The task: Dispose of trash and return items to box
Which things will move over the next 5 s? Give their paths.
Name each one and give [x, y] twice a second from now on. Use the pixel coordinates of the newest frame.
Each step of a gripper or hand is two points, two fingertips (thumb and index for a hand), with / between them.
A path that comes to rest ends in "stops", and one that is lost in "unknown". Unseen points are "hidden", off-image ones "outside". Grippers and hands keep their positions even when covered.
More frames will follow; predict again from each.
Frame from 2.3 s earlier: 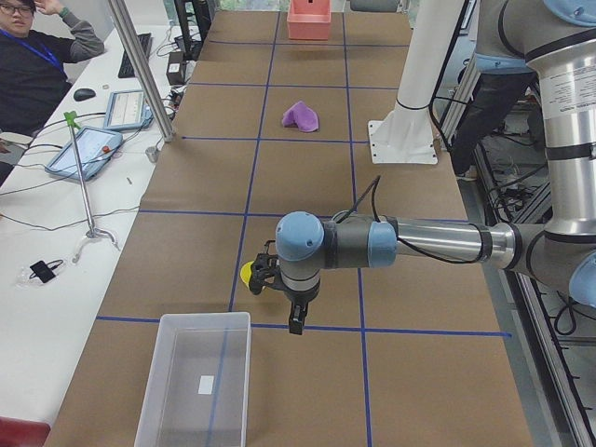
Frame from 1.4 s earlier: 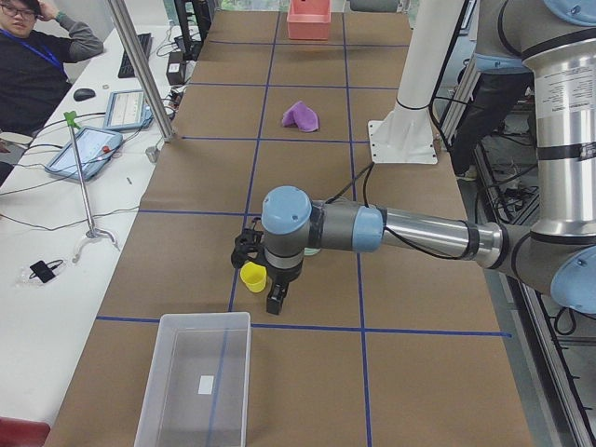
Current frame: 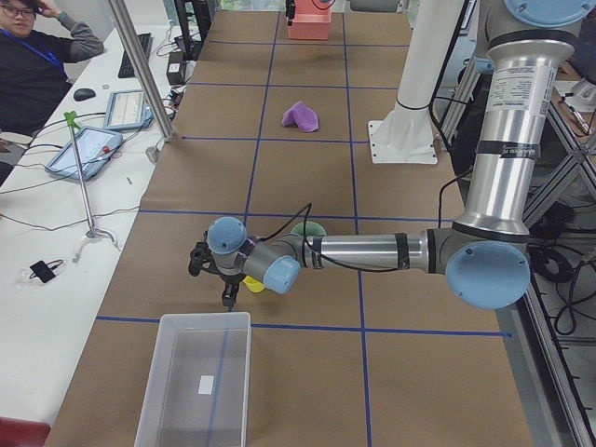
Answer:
yellow cup: [253, 277] [253, 277] [250, 273] [246, 270] [235, 296] [219, 342] [210, 382] [218, 409] [217, 421] stops
left gripper: [228, 306]/[230, 300] [237, 299]/[240, 293] [236, 293]/[239, 288] [234, 288]/[237, 283] [217, 316]/[221, 311] [191, 367]/[196, 362] [176, 410]/[182, 405] [185, 436]/[190, 431] [176, 438]/[183, 431] [168, 414]/[176, 404] [209, 339]/[213, 332]
hand on the left: [4, 144]/[8, 151] [4, 144]/[8, 151] outside outside outside outside [11, 136]/[14, 146] [12, 135]/[11, 144] [28, 93]/[37, 100] [46, 39]/[72, 43] [40, 42]/[63, 48]

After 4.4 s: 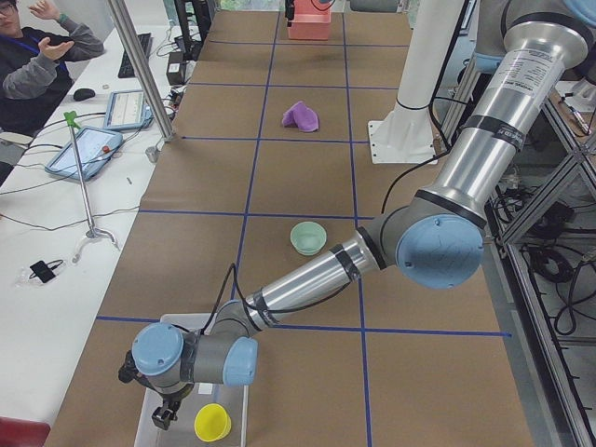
pale green bowl: [308, 238] [308, 238] [308, 238] [308, 238] [308, 238] [308, 238] hidden hidden hidden hidden [192, 358]
left gripper: [160, 428]/[169, 418] [201, 353]/[206, 345] [239, 296]/[241, 291] [270, 284]/[272, 278] [288, 272]/[291, 267] [293, 264]/[296, 259] [287, 261]/[290, 257] [273, 265]/[276, 261] [247, 294]/[249, 290] [212, 339]/[215, 334] [177, 384]/[180, 379]
hand on the left: [48, 38]/[74, 42] [41, 41]/[64, 47] [40, 42]/[60, 48] [50, 36]/[68, 42] [54, 68]/[68, 76] [53, 103]/[64, 112] [50, 107]/[62, 114] [50, 106]/[62, 113] [45, 92]/[59, 100] [37, 71]/[53, 80] [28, 50]/[47, 60]
hand on the right: [30, 9]/[39, 1] [31, 10]/[37, 3] [33, 11]/[35, 5] [36, 15]/[33, 9] [37, 18]/[32, 11] [36, 20]/[31, 14] [37, 22]/[32, 15] [40, 20]/[35, 13] [40, 20]/[35, 13] [38, 21]/[33, 14] [37, 21]/[30, 15]

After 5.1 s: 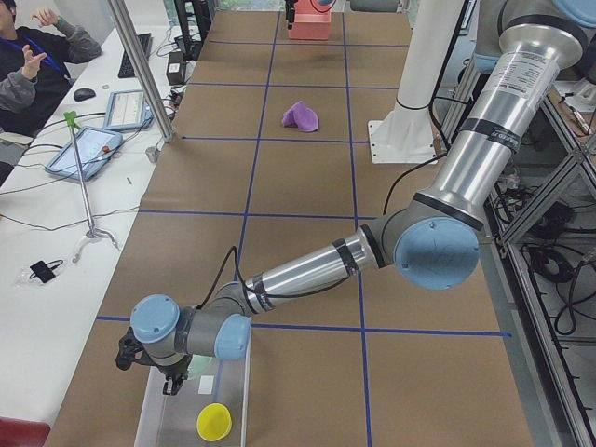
left gripper: [170, 394]/[172, 389] [176, 391]/[179, 386] [182, 388]/[185, 382] [203, 352]/[206, 347] [224, 317]/[226, 312] [239, 309]/[240, 304] [250, 310]/[251, 306] [262, 312]/[263, 308] [266, 313]/[267, 309] stops
right gripper: [289, 29]/[292, 29] [289, 29]/[292, 29] [289, 30]/[291, 30] [286, 31]/[289, 31] [284, 32]/[287, 32] [287, 50]/[290, 50] [292, 75]/[295, 75] [298, 99]/[301, 99] [300, 107]/[302, 107] [299, 105]/[302, 105] [295, 99]/[297, 99]
hand on the left: [26, 46]/[46, 55] [37, 50]/[52, 58] [48, 54]/[58, 62] [31, 93]/[39, 101] [15, 132]/[20, 140] [10, 142]/[15, 150] stops

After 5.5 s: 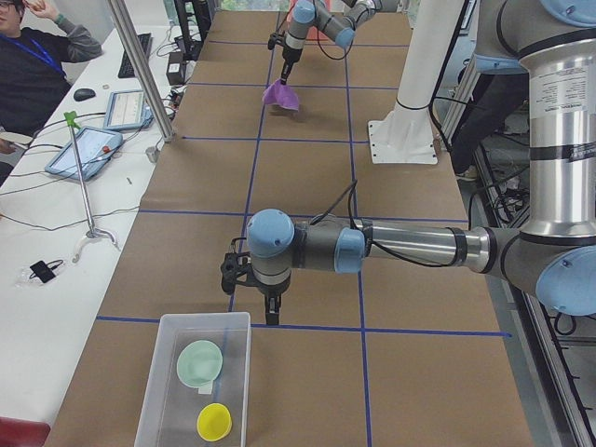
purple cloth: [280, 96] [285, 60] [291, 25] [296, 7] [301, 12] [306, 17] stops
right gripper: [281, 84]/[284, 84] outside outside outside outside [299, 5]/[304, 5] [300, 6]/[304, 6] [301, 8]/[305, 8] stops
hand on the left: [10, 142]/[15, 150] [10, 142]/[15, 150] [9, 142]/[14, 151] [8, 142]/[14, 151] [8, 142]/[14, 151] [8, 142]/[14, 151] [8, 139]/[14, 149] [7, 136]/[14, 146] [6, 132]/[14, 144] [11, 87]/[22, 98] [18, 31]/[32, 40]
hand on the right: [31, 11]/[24, 2] [30, 13]/[22, 3] [30, 14]/[21, 5] [30, 15]/[20, 6] [30, 15]/[22, 6] [31, 15]/[24, 6] [31, 15]/[24, 7] [31, 15]/[24, 7] [31, 15]/[24, 7] [38, 15]/[39, 12] [46, 15]/[57, 19]

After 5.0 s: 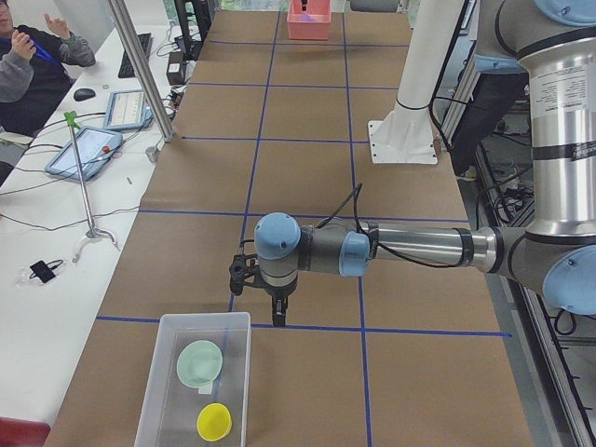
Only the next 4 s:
hand on the left: [18, 32]/[33, 41] [19, 28]/[29, 29] [20, 24]/[26, 17] [21, 21]/[23, 7] [21, 22]/[23, 8] [25, 58]/[25, 53] [30, 94]/[27, 97] [35, 129]/[29, 141] [35, 135]/[28, 147]
hand on the right: [47, 15]/[58, 20] [38, 13]/[46, 13] [30, 11]/[35, 6] [23, 9]/[25, 0] [23, 9]/[25, 0] outside outside outside outside

